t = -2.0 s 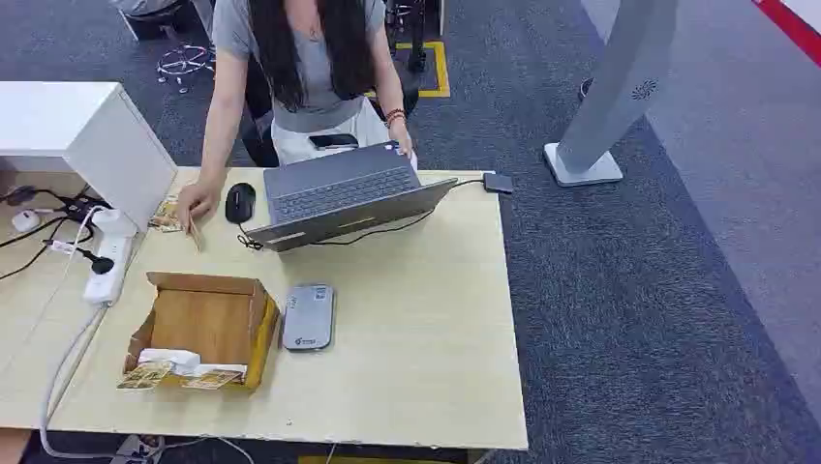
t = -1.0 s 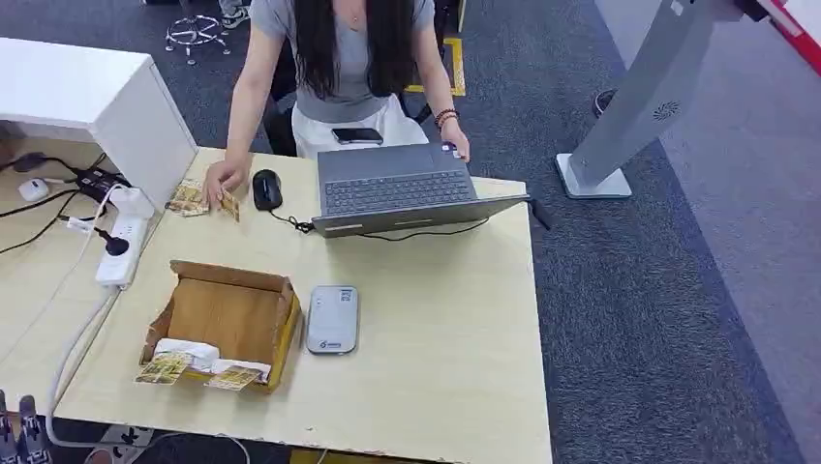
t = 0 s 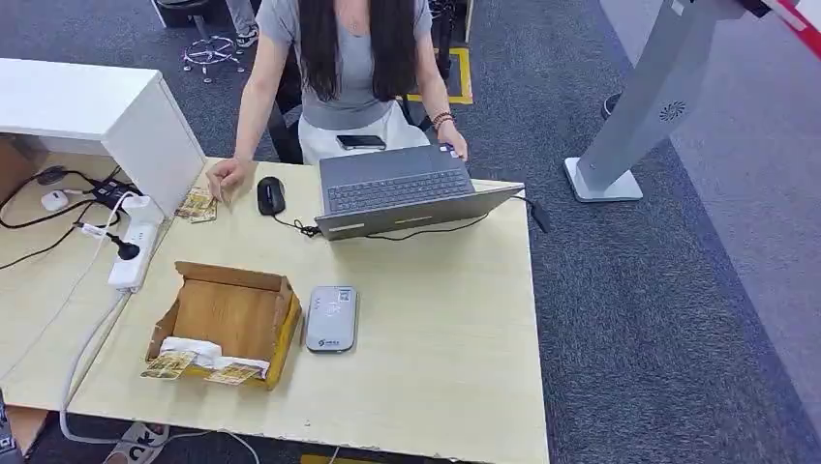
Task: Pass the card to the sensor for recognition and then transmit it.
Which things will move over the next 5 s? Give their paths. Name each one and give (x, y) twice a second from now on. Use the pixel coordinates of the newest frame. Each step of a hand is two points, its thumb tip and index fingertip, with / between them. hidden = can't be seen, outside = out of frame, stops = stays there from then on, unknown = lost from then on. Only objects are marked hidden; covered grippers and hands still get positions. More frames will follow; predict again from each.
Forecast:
yellow printed card: (224, 199) (226, 199) (172, 110) (185, 117) (200, 130) (197, 123) (201, 129) (205, 135) (333, 242) (341, 263) (338, 270)
gray laptop: (403, 195) (417, 191) (416, 188) (414, 187) (414, 187) (416, 187) (423, 189) (430, 191) (432, 203) stops
black computer mouse: (271, 196) (275, 195) (273, 194) (272, 194) (272, 194) (273, 194) (275, 195) (278, 196) (291, 206) stops
five-fingered robot hand: outside outside (164, 141)/(58, 45) (197, 127)/(146, 25) (208, 142)/(179, 58) (205, 131)/(200, 110) (208, 136)/(199, 117) (212, 142)/(199, 123) (341, 246)/(336, 231) (353, 272)/(349, 254) (348, 277)/(348, 261)
human hand on the left: (224, 185)/(218, 201) (224, 185)/(217, 196) (162, 101)/(156, 119) (171, 102)/(162, 112) (188, 113)/(179, 115) (204, 116)/(198, 126) (282, 133)/(273, 152) (361, 150)/(348, 178) (364, 151)/(346, 185) (367, 159)/(341, 191) (359, 157)/(341, 206)
human hand on the right: (453, 151)/(466, 162) (463, 146)/(475, 156) (462, 144)/(473, 154) (460, 142)/(472, 153) (460, 142)/(472, 153) (461, 142)/(473, 153) (465, 144)/(479, 154) (470, 145)/(485, 155) (463, 150)/(480, 160) stops

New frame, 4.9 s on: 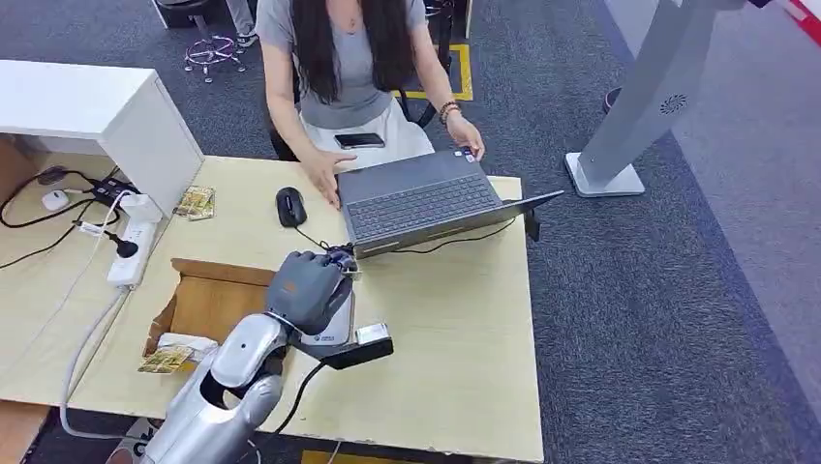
yellow printed card: (339, 268) (335, 279) (331, 288) (323, 236) (306, 174) (269, 94) (269, 83) (260, 186) (256, 214) stops
five-fingered robot hand: (349, 276)/(349, 259) (345, 283)/(344, 269) (340, 294)/(337, 279) (330, 244)/(327, 229) (311, 183)/(309, 167) (275, 102)/(270, 80) (265, 107)/(253, 30) (290, 191)/(261, 104) (272, 289)/(244, 206) (242, 388)/(220, 308) (222, 424)/(206, 341)
human hand on the left: (355, 156)/(339, 205) (373, 160)/(353, 209) (362, 164)/(345, 209) (359, 167)/(343, 207) (339, 180)/(325, 207) (286, 129)/(278, 144) (261, 86)/(258, 100) (265, 168)/(257, 180) (285, 193)/(276, 204) (308, 197)/(298, 208) (312, 197)/(301, 210)
human hand on the right: (466, 149)/(478, 160) (470, 147)/(485, 159) (398, 6)/(409, 0) (387, 3)/(397, 0) (390, 53)/(398, 55) (402, 128)/(411, 137) (402, 129)/(412, 139) (399, 131)/(409, 142) stops

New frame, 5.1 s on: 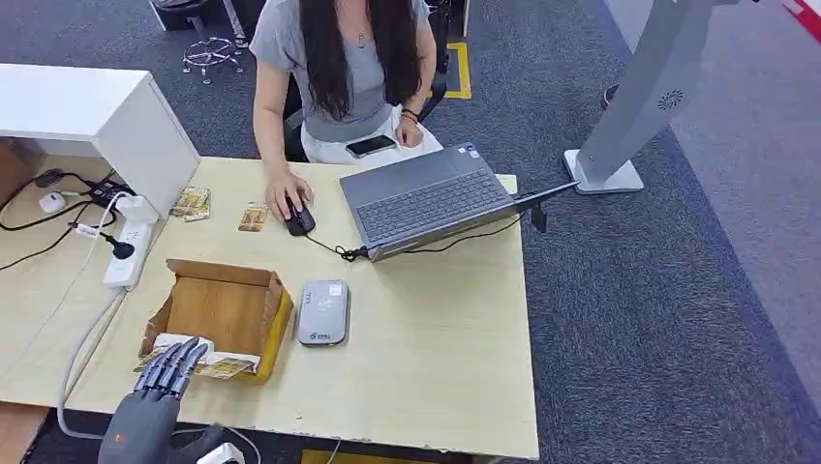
five-fingered robot hand: (218, 428)/(204, 345) (187, 442)/(183, 349) (198, 416)/(190, 332) (209, 390)/(196, 315) (222, 386)/(210, 312) (234, 388)/(225, 313) (243, 394)/(239, 317) (240, 395)/(236, 318) (231, 402)/(226, 325) (227, 396)/(222, 327) (223, 378)/(225, 351)
human hand on the left: (312, 197)/(300, 210) (312, 199)/(300, 210) (311, 199)/(300, 211) (310, 200)/(299, 211) (310, 200)/(299, 211) (310, 200)/(299, 211) (310, 200)/(299, 211) (309, 200)/(298, 211) (298, 204)/(283, 215) (249, 227)/(218, 234) (231, 260)/(190, 272)

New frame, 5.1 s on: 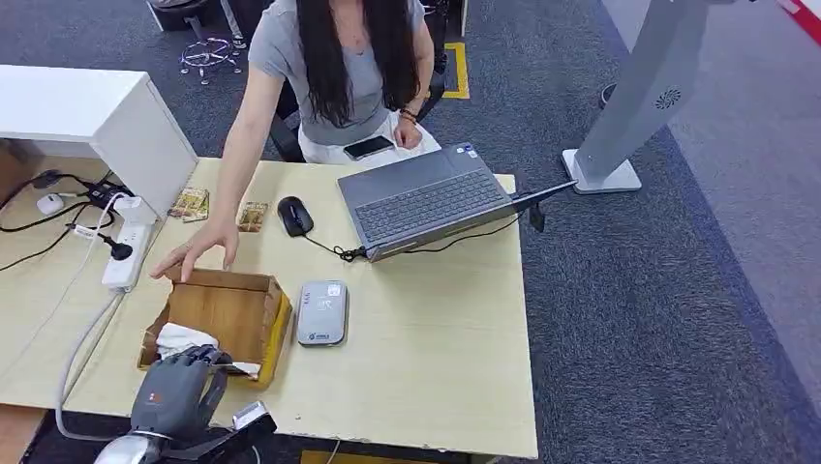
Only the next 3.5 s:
yellow printed card: (226, 368) (227, 363) (233, 283) (241, 209) (254, 141) (265, 138) (273, 235) (267, 236)
five-fingered robot hand: (222, 374)/(226, 356) (222, 368)/(224, 351) (227, 285)/(225, 267) (236, 210)/(231, 189) (250, 147)/(246, 119) (261, 116)/(251, 66) (266, 132)/(245, 38) (121, 274)/(4, 278)
human hand on the left: (227, 267)/(185, 279) (278, 185)/(242, 192) (286, 181)/(260, 206) (287, 164)/(269, 194) (277, 126)/(263, 143) (267, 133)/(257, 146) (259, 209)/(248, 228) (305, 206)/(295, 218)

